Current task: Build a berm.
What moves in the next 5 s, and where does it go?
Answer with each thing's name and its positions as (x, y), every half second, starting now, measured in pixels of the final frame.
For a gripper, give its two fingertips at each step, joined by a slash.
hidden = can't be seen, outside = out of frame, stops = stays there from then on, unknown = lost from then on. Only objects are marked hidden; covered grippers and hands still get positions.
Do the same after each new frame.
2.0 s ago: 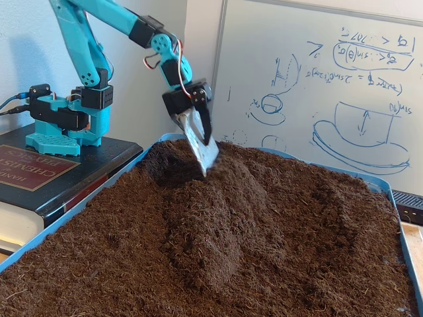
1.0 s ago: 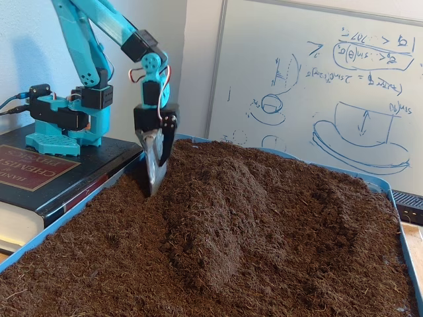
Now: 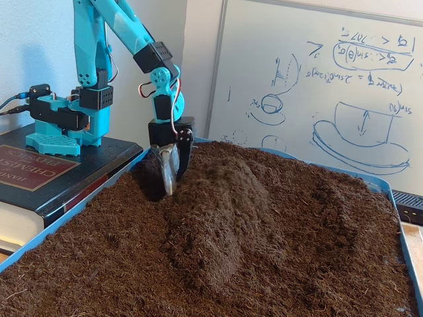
metal scoop blade: (168, 168) (175, 154) (183, 140) (171, 142) (166, 155) (178, 162) (188, 154) (193, 137) (198, 120) (177, 130) (138, 158)
black robot gripper: (178, 180)/(169, 181) (184, 164)/(176, 164) (190, 147)/(183, 147) (177, 148)/(170, 147) (172, 160)/(165, 159) (185, 169)/(177, 167) (195, 160)/(187, 159) (200, 144)/(192, 143) (205, 127)/(198, 127) (183, 137)/(176, 137) (144, 164)/(137, 164)

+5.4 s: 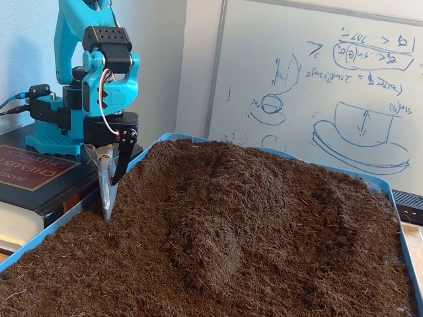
metal scoop blade: (107, 180) (108, 182) (109, 184) (126, 207) (137, 207) (153, 201) (168, 190) (183, 178) (197, 167) (209, 159) (228, 129)
black robot gripper: (112, 186)/(105, 186) (115, 188)/(107, 187) (118, 191)/(109, 189) (133, 221)/(125, 219) (146, 220)/(137, 218) (163, 213)/(153, 212) (178, 200)/(168, 199) (192, 187)/(184, 187) (206, 175)/(198, 175) (217, 168)/(210, 169) (238, 138)/(231, 139)

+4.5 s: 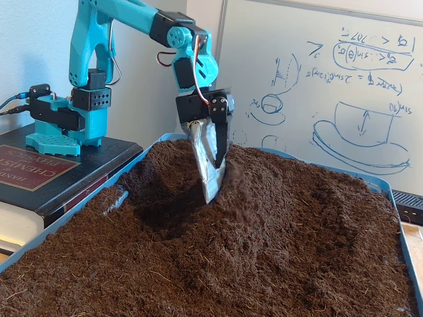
metal scoop blade: (209, 159) (228, 129) (223, 96) (164, 113) (134, 138) (144, 157) (146, 164) (151, 165) (150, 169) (162, 177) (184, 172)
black robot gripper: (217, 168)/(210, 169) (238, 138)/(231, 139) (232, 100)/(225, 103) (171, 118)/(165, 118) (142, 146)/(135, 146) (151, 163)/(145, 163) (153, 169)/(146, 169) (158, 170)/(151, 169) (156, 174)/(149, 173) (169, 182)/(162, 182) (193, 178)/(186, 179)

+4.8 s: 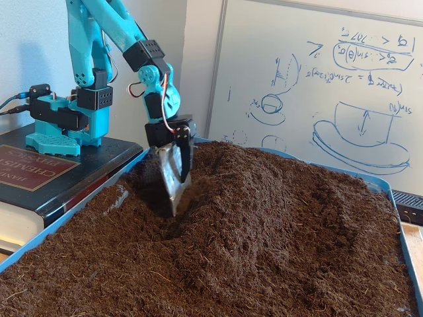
metal scoop blade: (174, 178) (199, 163) (223, 149) (226, 142) (200, 146) (173, 150) (171, 153) (186, 157) (201, 160) (229, 150) (265, 125)
black robot gripper: (182, 183)/(175, 184) (210, 170)/(202, 171) (234, 155)/(227, 157) (236, 146)/(229, 148) (208, 150)/(202, 152) (181, 154)/(174, 155) (179, 159)/(172, 159) (195, 164)/(187, 164) (210, 169)/(202, 169) (238, 158)/(230, 159) (275, 128)/(268, 131)

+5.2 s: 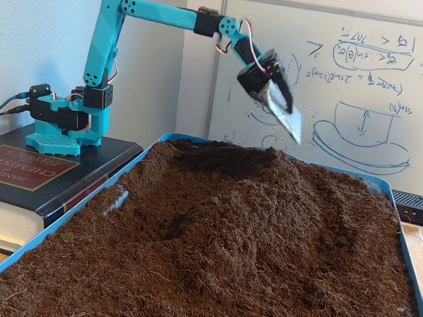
metal scoop blade: (280, 113) (339, 143) (315, 206) (298, 205) (281, 194) (266, 184) (316, 135) (310, 181) (302, 189) (286, 185) (269, 177)
black robot gripper: (290, 114)/(284, 117) (348, 141)/(342, 145) (323, 206)/(317, 209) (305, 208)/(299, 209) (288, 199)/(281, 200) (274, 191)/(267, 192) (325, 135)/(318, 139) (317, 181)/(310, 184) (308, 190)/(302, 192) (293, 187)/(286, 189) (276, 182)/(270, 182)

